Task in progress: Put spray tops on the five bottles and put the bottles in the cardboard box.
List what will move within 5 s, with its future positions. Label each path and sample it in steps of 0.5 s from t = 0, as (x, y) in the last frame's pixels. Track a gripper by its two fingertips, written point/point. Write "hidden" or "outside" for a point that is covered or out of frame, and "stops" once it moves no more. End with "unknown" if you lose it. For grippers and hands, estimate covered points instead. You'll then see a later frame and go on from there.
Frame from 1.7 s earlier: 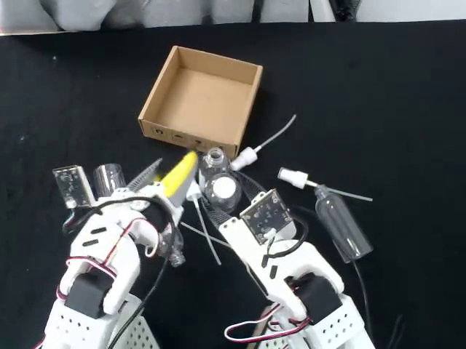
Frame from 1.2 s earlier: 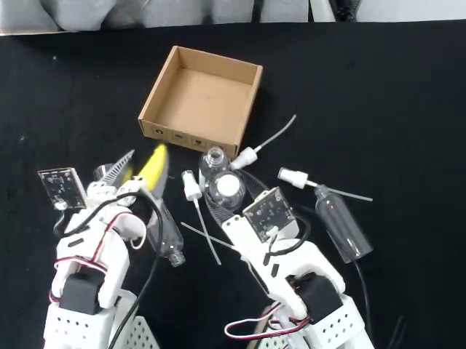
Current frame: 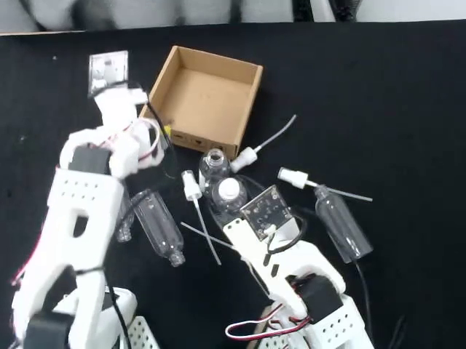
cardboard box: (202, 101) (202, 101) (202, 101) (203, 101) (203, 101) (202, 101) (197, 100) (191, 104) (186, 111) (183, 116) (183, 116)
left gripper: (138, 137)/(169, 129) (133, 131)/(163, 124) (131, 128)/(160, 122) (132, 127)/(161, 121) (129, 119)/(158, 113) (131, 118)/(159, 113) (137, 122)/(154, 120) (136, 129)/(146, 129) (132, 140)/(141, 141) (127, 149)/(141, 149) (122, 153)/(148, 152)

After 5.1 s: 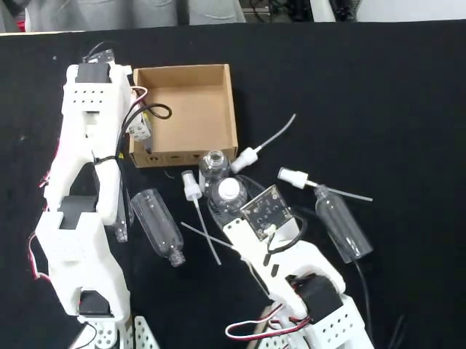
clear bottle with spray top: (229, 196) (229, 196) (229, 196) (229, 196) (233, 194) (240, 188) (265, 168) (268, 143) (250, 114) (228, 91) (204, 77)
left gripper: (121, 154)/(149, 153) (117, 164)/(142, 162) (114, 174)/(134, 170) (109, 181)/(126, 176) (99, 176)/(114, 168) (92, 171)/(104, 163) (93, 171)/(102, 165) stops
right gripper: (208, 199)/(239, 176) (208, 199)/(239, 176) (208, 199)/(239, 176) (209, 199)/(239, 176) (211, 196)/(243, 174) (218, 190)/(251, 168) (241, 167)/(277, 149) (242, 141)/(280, 122) (224, 113)/(262, 91) (204, 94)/(238, 75) (183, 83)/(216, 66)

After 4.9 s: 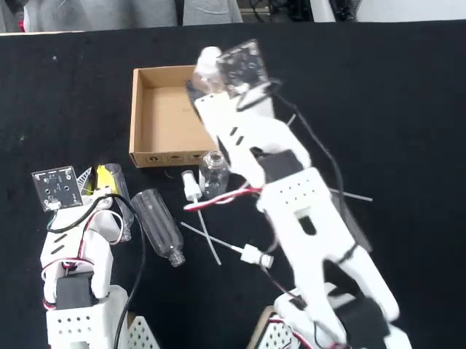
clear bottle with spray top: (209, 78) (187, 72) (173, 62) (161, 65) (153, 74) (150, 80) stops
left gripper: (92, 168)/(100, 165) (92, 168)/(100, 165) (84, 169)/(92, 166) (78, 170)/(87, 167) (73, 171)/(82, 168) (68, 172)/(77, 169) (68, 172)/(77, 169) (68, 172)/(77, 169) (66, 170)/(75, 167) (64, 168)/(72, 165) (63, 167)/(71, 164)
right gripper: (187, 84)/(221, 68) (167, 78)/(198, 61) (153, 66)/(184, 51) (141, 69)/(172, 53) (134, 79)/(164, 64) (132, 86)/(162, 71) (135, 91)/(165, 75) (138, 100)/(170, 79) (140, 103)/(173, 81) (143, 104)/(175, 83) (146, 104)/(178, 84)

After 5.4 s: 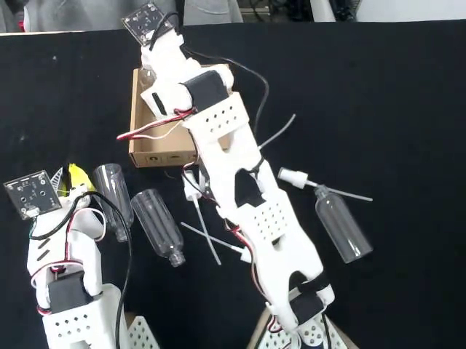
right gripper: (149, 104)/(181, 84) (150, 104)/(182, 84) (154, 105)/(186, 85) (165, 113)/(197, 91) (182, 139)/(214, 115) (197, 175)/(229, 150) (200, 184)/(232, 159) (199, 189)/(231, 165) (199, 191)/(231, 167) stops

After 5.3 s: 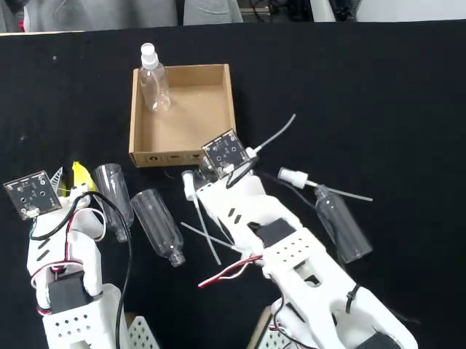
clear plastic bottle: (213, 177) (219, 177) (226, 177) (237, 175) (252, 172) (258, 170) (262, 169) (264, 168) (269, 167) stops
white spray top with tube: (197, 202) (194, 203) (192, 204) (190, 204) (190, 204) (190, 204) (190, 204) (190, 204) (190, 204) (190, 204) (186, 206)
left gripper: (63, 167)/(75, 161) (63, 167)/(75, 161) (63, 167)/(76, 161) (70, 166)/(85, 161) (79, 167)/(103, 160) (96, 166)/(124, 163) (124, 172)/(152, 170) (152, 184)/(180, 180) (169, 198)/(195, 195) (173, 196)/(198, 196) (173, 195)/(194, 195)
right gripper: (199, 191)/(228, 171) (206, 189)/(234, 171) (212, 187)/(241, 171) (224, 184)/(252, 169) (239, 180)/(268, 168) (245, 178)/(275, 167) (247, 176)/(278, 166) (249, 175)/(280, 166) (254, 174)/(285, 165) stops

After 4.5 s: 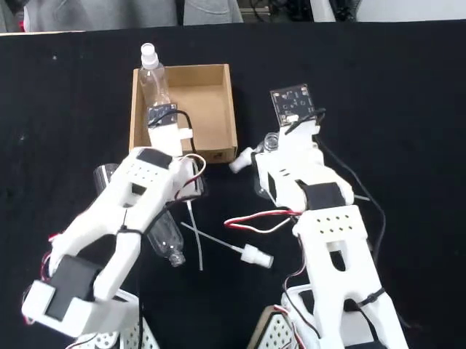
clear plastic bottle: (269, 167) (269, 167) (269, 167) (269, 167) (269, 167) (268, 168) (258, 174) (232, 181) (220, 186) (211, 189) (210, 189)
white spray top with tube: (190, 204) (186, 206) (181, 208) (178, 205) (170, 196) (155, 184) (133, 168) (105, 155) (90, 151) (80, 148) (68, 145)
left gripper: (173, 196)/(198, 196) (173, 195)/(194, 195) (173, 194)/(189, 194) (170, 189)/(186, 189) (161, 180)/(177, 176) (143, 169)/(159, 159) (118, 156)/(132, 145) (93, 150)/(105, 137) (79, 146)/(89, 133) (69, 143)/(79, 131) (55, 142)/(64, 128)
right gripper: (254, 174)/(285, 165) (254, 174)/(285, 165) (254, 174)/(285, 165) (254, 174)/(285, 165) (254, 174)/(285, 165) (253, 174)/(284, 165) (244, 179)/(274, 168) (218, 186)/(246, 170) (206, 193)/(233, 175) (197, 196)/(223, 176) (195, 196)/(221, 176)

